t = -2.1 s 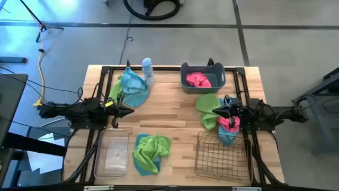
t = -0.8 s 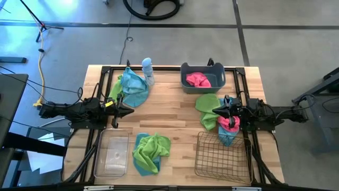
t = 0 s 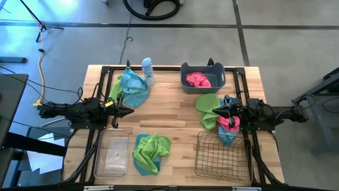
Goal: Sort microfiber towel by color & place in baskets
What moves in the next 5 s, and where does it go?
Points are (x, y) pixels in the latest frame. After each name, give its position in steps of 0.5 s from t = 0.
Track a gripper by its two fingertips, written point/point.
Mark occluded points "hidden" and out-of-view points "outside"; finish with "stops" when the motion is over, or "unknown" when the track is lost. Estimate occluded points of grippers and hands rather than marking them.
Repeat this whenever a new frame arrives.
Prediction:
robot's right gripper: (212, 111)/(212, 111) (212, 111)/(212, 111) (212, 111)/(212, 111) (212, 111)/(212, 111) (212, 111)/(212, 111) (212, 111)/(212, 111) (212, 111)/(212, 111) (212, 111)/(212, 111) (227, 88)/(227, 88) (234, 77)/(234, 77) (219, 78)/(220, 78)

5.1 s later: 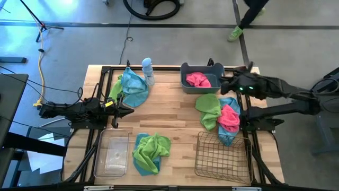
green microfiber towel: (208, 110) (208, 110) (208, 110) (208, 110) (208, 110) (208, 111) (209, 112) (208, 111) (201, 106) (192, 99) (191, 94)
robot's right gripper: (218, 79)/(220, 78) (213, 88)/(216, 87) (214, 100)/(220, 97) (211, 105)/(219, 101) (208, 107)/(217, 103) (207, 110)/(215, 106) (208, 110)/(214, 107) (209, 109)/(209, 108) (201, 103)/(201, 103) (194, 96)/(194, 96) (192, 85)/(192, 85)

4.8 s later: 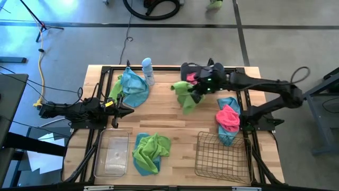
green microfiber towel: (187, 95) (197, 91) (212, 110) (218, 142) (228, 163) (231, 159) (226, 157) (223, 157) (221, 155) stops
robot's right gripper: (189, 90)/(189, 90) (200, 86)/(200, 86) (215, 104)/(215, 104) (217, 136)/(217, 136) (231, 153)/(231, 153) (233, 151)/(233, 151) (230, 153)/(231, 153) (224, 156)/(226, 155) (225, 155)/(232, 152) (223, 161)/(229, 156) (207, 146)/(211, 140)

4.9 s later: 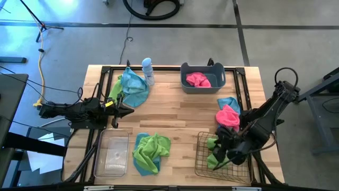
robot's left gripper: (134, 111)/(134, 111) (134, 111)/(134, 111) (134, 111)/(134, 111) (134, 111)/(134, 111) (134, 111)/(134, 111) (134, 111)/(134, 111) (134, 111)/(134, 111) (128, 99)/(128, 99) (128, 90)/(128, 92) (131, 80)/(134, 86) (148, 106)/(147, 116)
robot's right gripper: (210, 148)/(214, 142) (188, 131)/(191, 124) (188, 105)/(190, 98) (202, 86)/(204, 78) (213, 88)/(214, 87) (203, 96)/(203, 96) stops

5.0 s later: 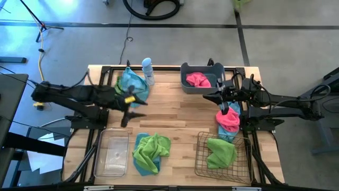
green microfiber towel: (151, 151) (151, 151) (151, 151) (151, 151) (151, 152) (151, 152) (151, 150) (156, 134) (173, 126) (183, 121) (195, 130)
robot's left gripper: (148, 106)/(147, 116) (154, 128)/(150, 138) (150, 145)/(148, 154) (149, 142)/(149, 151) (148, 144)/(148, 153) (145, 151)/(145, 152) (147, 145)/(147, 145) (154, 127)/(154, 127) (174, 120)/(174, 120) (179, 116)/(179, 116) (196, 131)/(196, 131)
robot's right gripper: (203, 96)/(203, 96) (203, 99)/(203, 99) (204, 104)/(204, 104) (204, 108)/(204, 108) (204, 109)/(204, 109) (204, 111)/(204, 111) (204, 111)/(204, 111) (205, 109)/(205, 109) (209, 97)/(209, 97) stops

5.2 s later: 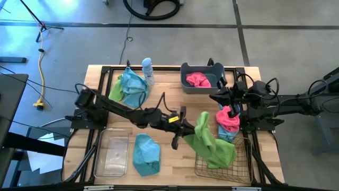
green microfiber towel: (201, 137) (215, 142) (220, 144) (218, 150) (217, 151) stops
robot's left gripper: (201, 131)/(201, 131) (218, 138)/(218, 138) (220, 144)/(220, 144) (218, 147)/(218, 147) (216, 146)/(216, 149) (214, 142)/(213, 151) (194, 125)/(192, 134) (174, 103)/(175, 111) (156, 87)/(158, 95) (143, 79)/(144, 87) (144, 82)/(145, 90)
robot's right gripper: (210, 96)/(210, 96) (210, 96)/(210, 96) (209, 97)/(209, 97) (208, 97)/(208, 97) (208, 98)/(208, 98) (208, 98)/(208, 98) (210, 96)/(210, 96) (210, 99)/(210, 99) (204, 106)/(204, 106) (203, 134)/(203, 134) (212, 150)/(212, 150)

